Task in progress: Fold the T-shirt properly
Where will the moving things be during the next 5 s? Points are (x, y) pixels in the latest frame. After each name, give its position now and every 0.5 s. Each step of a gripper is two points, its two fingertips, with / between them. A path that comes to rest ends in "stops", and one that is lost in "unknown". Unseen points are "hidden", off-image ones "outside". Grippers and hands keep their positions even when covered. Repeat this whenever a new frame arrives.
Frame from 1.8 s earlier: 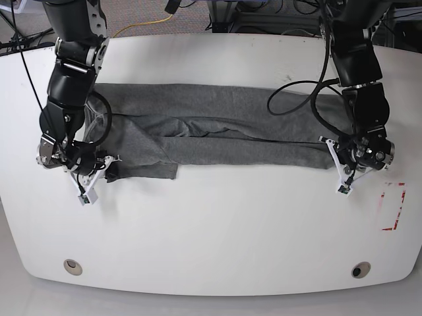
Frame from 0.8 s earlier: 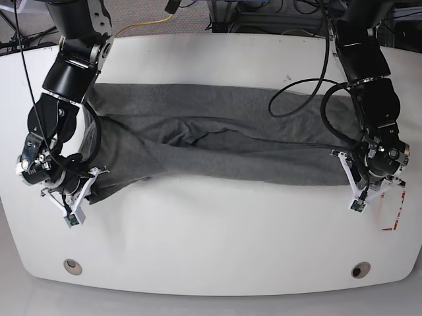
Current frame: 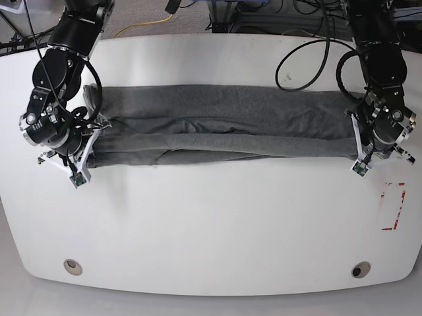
grey T-shirt: (222, 124) (222, 123) (223, 122) (223, 122) (223, 122) (223, 122) (223, 122) (223, 122) (222, 122) (216, 123) (198, 124)
robot's left gripper: (370, 152)/(370, 151) (366, 128)/(365, 127) (369, 121)/(358, 110) (379, 141)/(358, 128) (373, 123)/(352, 112) (376, 121)/(355, 111) (398, 123)/(377, 121) (379, 122)/(359, 126) (354, 127)/(343, 128) (348, 137)/(345, 137) (270, 151)/(267, 150)
robot's right gripper: (92, 157)/(91, 158) (100, 135)/(99, 136) (106, 116)/(98, 120) (116, 123)/(86, 134) (132, 132)/(119, 135) (120, 126)/(110, 128) stops

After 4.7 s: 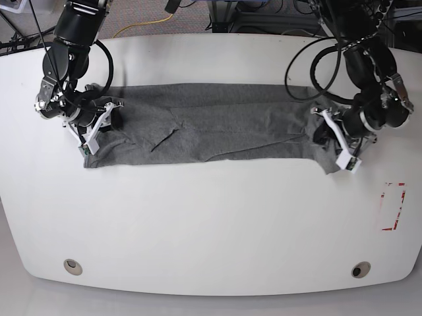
grey T-shirt: (212, 124) (188, 124) (187, 124) (188, 124) (189, 124) (189, 124) (184, 125) (187, 124) (189, 125) (182, 132) (200, 132)
robot's left gripper: (319, 146)/(316, 145) (252, 147)/(249, 145) (239, 146)/(234, 142) (226, 145)/(210, 128) (233, 165)/(215, 146) (282, 130)/(271, 122) (271, 125)/(268, 124) (274, 125)/(272, 124) (277, 126)/(275, 125) (259, 127)/(257, 125) (249, 128)/(247, 127)
robot's right gripper: (119, 126)/(109, 128) (119, 126)/(109, 128) (123, 127)/(113, 129) (123, 127)/(114, 129) (123, 128)/(114, 130) (111, 141)/(86, 144) (94, 141)/(75, 135) (111, 134)/(99, 130) (113, 136)/(112, 136) (113, 153)/(110, 154) (175, 149)/(173, 150)

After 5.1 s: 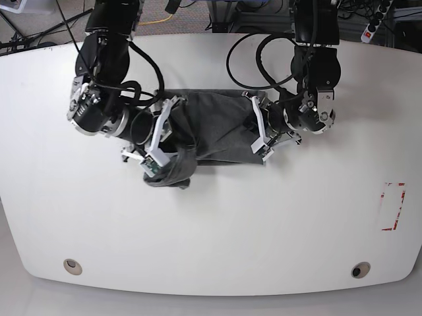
grey T-shirt: (204, 132) (214, 131) (220, 130) (220, 130) (220, 130) (220, 130) (220, 129) (219, 128) (219, 129) (223, 136) (250, 131)
robot's left gripper: (249, 128)/(247, 127) (251, 128)/(249, 126) (291, 153)/(289, 152) (346, 129)/(344, 128) (346, 120)/(344, 119) (346, 120)/(344, 120) (312, 126)/(310, 124) (258, 129)/(256, 127) (249, 112)/(247, 110) (266, 146)/(265, 144) (288, 163)/(286, 161)
robot's right gripper: (189, 146)/(186, 148) (224, 134)/(216, 142) (241, 129)/(219, 151) (184, 137)/(160, 154) (211, 129)/(190, 143) (268, 98)/(250, 118) (203, 143)/(180, 159) (183, 175)/(178, 178) (186, 164)/(180, 166) (175, 146)/(170, 149) (202, 122)/(197, 125)

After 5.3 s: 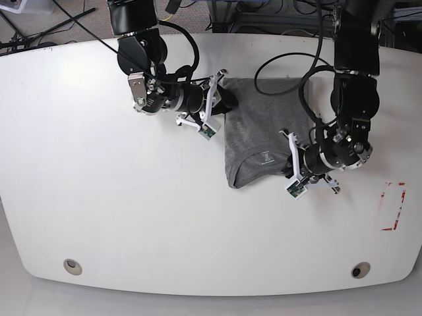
grey T-shirt: (267, 128) (268, 128) (283, 130) (319, 131) (356, 122) (393, 114) (415, 108) stops
robot's left gripper: (284, 176)/(283, 174) (281, 158)/(265, 147) (278, 139)/(254, 133) (352, 122)/(328, 115) (415, 112)/(395, 106) outside/(406, 132) (395, 161)/(368, 158) (345, 101)/(317, 99) (323, 28)/(294, 24) outside outside
robot's right gripper: (232, 105)/(227, 110) (229, 116)/(224, 121) (191, 132)/(186, 135) (167, 144)/(162, 148) (162, 137)/(156, 141) (158, 136)/(152, 141) (149, 146)/(143, 150) (130, 107)/(124, 109) (129, 43)/(123, 45) outside outside

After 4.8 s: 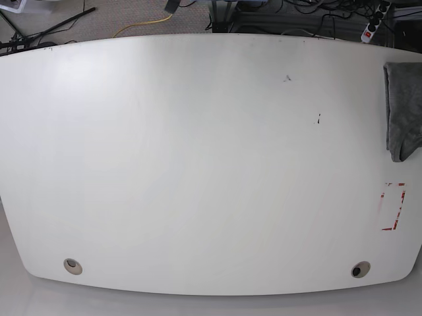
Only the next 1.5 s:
robot's left gripper: outside outside (295, 6)/(275, 5) (300, 4)/(280, 4)
robot's right gripper: outside (157, 4)/(152, 5) (158, 9)/(153, 9) (156, 14)/(151, 15)

